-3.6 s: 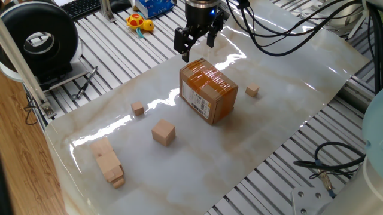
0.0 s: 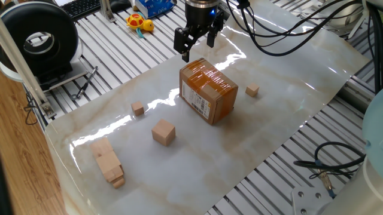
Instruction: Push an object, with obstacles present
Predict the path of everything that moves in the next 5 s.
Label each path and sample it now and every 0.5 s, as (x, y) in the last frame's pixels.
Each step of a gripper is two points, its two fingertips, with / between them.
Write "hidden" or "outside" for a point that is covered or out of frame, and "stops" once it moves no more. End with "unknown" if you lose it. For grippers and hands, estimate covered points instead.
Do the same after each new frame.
gripper: (186, 59)/(209, 47) (186, 59)/(209, 47) (186, 59)/(209, 47) (195, 56)/(196, 56) (189, 53)/(190, 53) (188, 53)/(189, 53) (185, 54)/(185, 53) (183, 55)/(183, 55) (176, 58)/(177, 58) (159, 67)/(160, 67) (151, 76)/(151, 76)

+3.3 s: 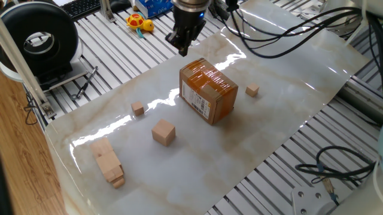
gripper: (182, 54)/(182, 53) (183, 57)/(184, 56) (167, 62)/(168, 62) (158, 69)/(158, 69) (146, 81)/(146, 81) (139, 89)/(140, 89) (137, 94)/(137, 94) (137, 100)/(137, 100) (139, 101)/(140, 101) (143, 104)/(144, 104) (144, 112)/(145, 111)

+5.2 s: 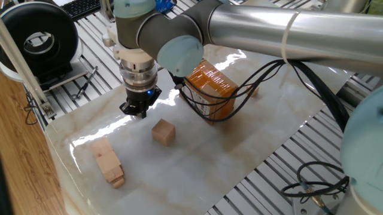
small wooden cube: (138, 108) (138, 108) (137, 107) (135, 106) (133, 106) (133, 106) (131, 101) stops
gripper: (142, 115)/(142, 115) (143, 115)/(143, 115) (141, 112)/(141, 112) (137, 109)/(137, 108) (133, 109)/(134, 109) (134, 107)/(134, 107) (133, 103)/(133, 103) (131, 104)/(132, 104) (131, 104)/(131, 104) (128, 105)/(128, 105) (119, 107)/(119, 107)

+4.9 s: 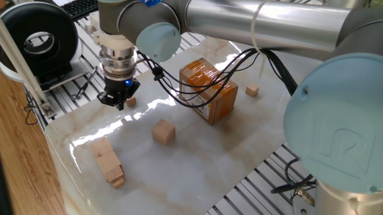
small wooden cube: (130, 100) (130, 100) (130, 100) (130, 100) (132, 99) (137, 96) (142, 93) (148, 90) (150, 89) (161, 84) (166, 80)
gripper: (121, 107)/(121, 107) (119, 107)/(119, 106) (119, 106)/(120, 106) (117, 103)/(118, 103) (121, 100)/(122, 100) (130, 98)/(130, 98) (133, 96)/(133, 96) (142, 92)/(143, 92) (141, 92)/(142, 92) (153, 86)/(153, 86) (159, 82)/(160, 82)

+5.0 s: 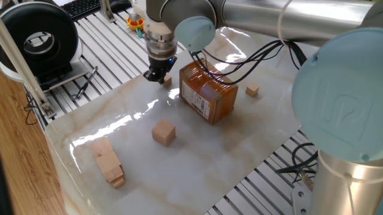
small wooden cube: (166, 80) (177, 73) (180, 72) (180, 72) (180, 72) hidden hidden hidden hidden (200, 60) (200, 60)
gripper: (160, 82)/(160, 81) (172, 74)/(172, 73) (174, 72)/(175, 72) (173, 73)/(173, 73) (173, 73)/(174, 73) (181, 71)/(181, 71) (189, 69)/(189, 69) (190, 69)/(190, 69) (198, 65)/(198, 65) (203, 64)/(203, 64) (205, 65)/(205, 65)

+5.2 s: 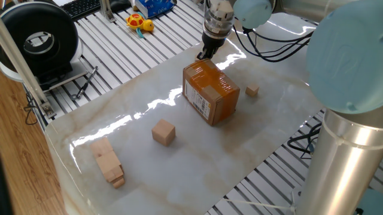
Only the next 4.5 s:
gripper: (205, 64)/(205, 64) (205, 63)/(205, 63) (208, 60)/(208, 59) (211, 57)/(211, 57) (208, 61)/(208, 60) (207, 62)/(207, 62) (207, 62)/(207, 62) (210, 59)/(210, 59) stops

